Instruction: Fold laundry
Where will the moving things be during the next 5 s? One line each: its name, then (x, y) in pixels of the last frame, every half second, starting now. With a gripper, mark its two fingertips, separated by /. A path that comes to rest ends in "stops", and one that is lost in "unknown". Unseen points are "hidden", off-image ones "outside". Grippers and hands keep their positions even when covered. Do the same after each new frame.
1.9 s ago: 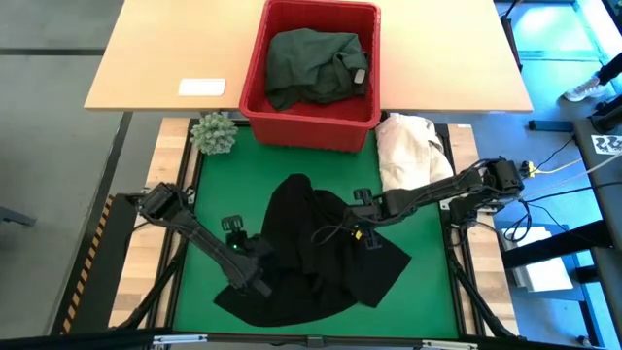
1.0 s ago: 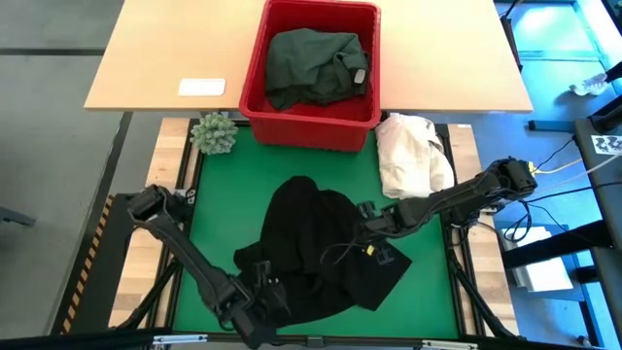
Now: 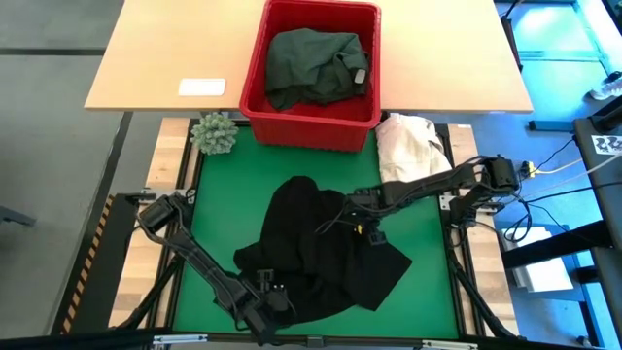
black t-shirt: (307, 261) (310, 255) (317, 247) (324, 245) (324, 245) (324, 245) (315, 253) (299, 267) (296, 269) (298, 267) (301, 263)
left gripper: (283, 303)/(287, 309) (267, 276)/(271, 281) (268, 244)/(271, 249) (275, 235)/(280, 243) (278, 251)/(288, 266) (284, 263)/(292, 275) (276, 278)/(281, 286) (257, 298)/(261, 304) (254, 302)/(257, 307) (253, 301)/(256, 306) (250, 296)/(253, 301)
right gripper: (333, 216)/(335, 223) (345, 223)/(346, 228) (356, 242)/(358, 247) (360, 249)/(362, 258) (351, 228)/(355, 246) (346, 206)/(349, 228) (345, 196)/(348, 217) (348, 193)/(349, 214) (344, 206)/(346, 222) (344, 214)/(346, 225) (352, 209)/(354, 218)

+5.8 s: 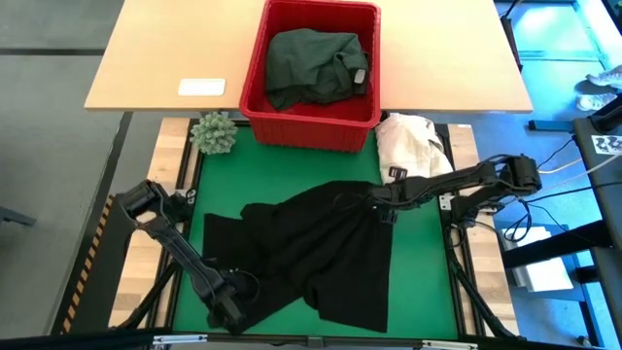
black t-shirt: (305, 256) (305, 256) (305, 255) (307, 251) (307, 250) (307, 250) (305, 248) (303, 245) stops
left gripper: (247, 290)/(250, 295) (253, 283)/(263, 298) (259, 295)/(263, 302) (253, 305)/(256, 310) (250, 294)/(259, 307) (248, 256)/(259, 273) (245, 231)/(251, 242) (234, 225)/(237, 230) (231, 223)/(239, 236) (248, 245)/(259, 264) (255, 247)/(259, 253)
right gripper: (365, 201)/(366, 206) (352, 211)/(353, 230) (350, 221)/(352, 230) (360, 216)/(361, 221) (361, 211)/(363, 224) (345, 201)/(347, 221) (338, 185)/(339, 197) (344, 177)/(345, 182) (342, 175)/(344, 189) (336, 212)/(340, 232) (339, 250)/(346, 264)

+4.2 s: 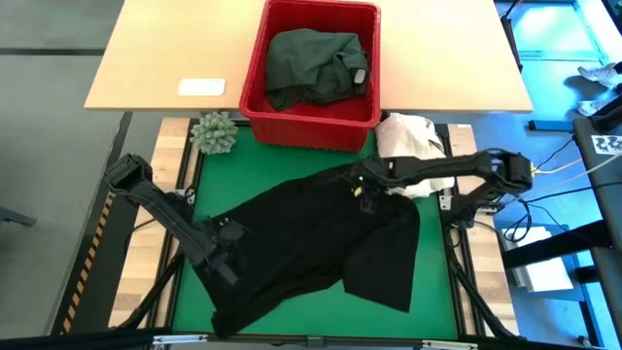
left gripper: (233, 224)/(244, 242) (251, 246)/(259, 260) (254, 238)/(257, 244) (251, 217)/(253, 222) (253, 213)/(257, 223) (247, 244)/(257, 262) (235, 265)/(247, 283) (241, 278)/(252, 296) (240, 277)/(250, 294) (242, 282)/(249, 294) (244, 287)/(249, 294)
right gripper: (338, 175)/(340, 194) (337, 227)/(343, 245) (345, 258)/(350, 271) (358, 280)/(361, 286) (363, 275)/(367, 284) (355, 267)/(365, 284) stops

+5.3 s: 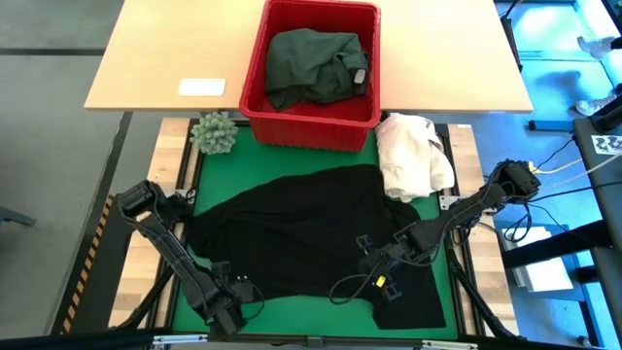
black t-shirt: (315, 242) (312, 249) (309, 253) stops
left gripper: (246, 290)/(249, 295) (248, 319)/(251, 324) (248, 338)/(250, 343) (243, 340)/(246, 345) (244, 338)/(247, 343) (244, 335)/(247, 340) (242, 332)/(245, 337) (240, 330)/(243, 334) (240, 330)/(243, 334) (241, 331)/(243, 335) (243, 336)/(246, 341)
right gripper: (352, 263)/(363, 282) (352, 263)/(363, 282) (351, 260)/(361, 279) (353, 260)/(363, 279) (376, 288)/(388, 305) (390, 307)/(403, 323) (389, 310)/(401, 326) (387, 313)/(399, 329) (387, 313)/(395, 323) (387, 316)/(391, 322) (390, 319)/(393, 323)

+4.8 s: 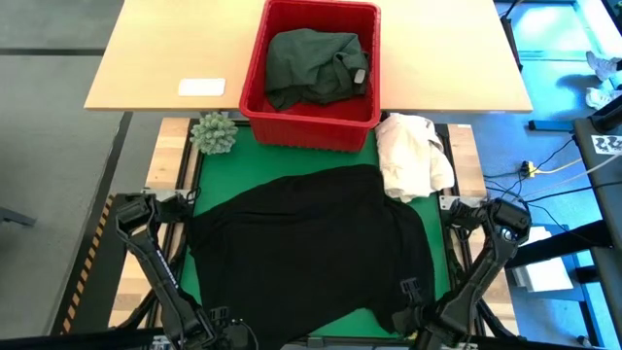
black t-shirt: (308, 255) (305, 256) (302, 265) (299, 274) (290, 267) (283, 263) (281, 261) (281, 260) (282, 258) (284, 254) (287, 245)
left gripper: (241, 332)/(244, 336) (247, 343)/(250, 348) outside outside (220, 344)/(222, 348) (224, 314)/(227, 319) (234, 302)/(237, 307) (244, 290)/(253, 304) (237, 274)/(249, 292) (216, 258)/(227, 277) (208, 255)/(220, 274)
right gripper: (387, 318)/(390, 322) (395, 320)/(398, 324) (385, 332)/(388, 336) (376, 345)/(378, 348) (367, 284)/(368, 289) (360, 228)/(361, 233) (359, 203)/(360, 208) (358, 198)/(359, 203) (356, 194)/(357, 199) (361, 189)/(362, 193) (366, 177)/(367, 182)

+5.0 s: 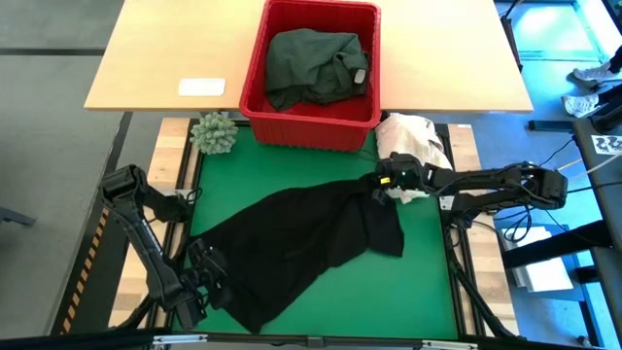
black t-shirt: (287, 245) (290, 235) (291, 233) (291, 230) (290, 227) (290, 227) (292, 230) (304, 245) (312, 256) (305, 255) (302, 255)
left gripper: (208, 255)/(220, 274) (207, 252)/(219, 272) (207, 251)/(218, 268) (206, 249)/(212, 258) (207, 244)/(210, 249) (217, 239)/(220, 244) (218, 241)/(221, 246) (225, 248)/(228, 253) (230, 254)/(233, 259) (222, 252)/(225, 257) (219, 251)/(222, 256)
right gripper: (366, 177)/(367, 182) (365, 158)/(365, 163) (364, 148)/(363, 153) (369, 141)/(367, 149) (363, 155)/(360, 175) (336, 192)/(338, 213) (340, 210)/(343, 226) (357, 231)/(359, 241) (370, 249)/(372, 254) (370, 247)/(372, 253) (369, 236)/(374, 251)

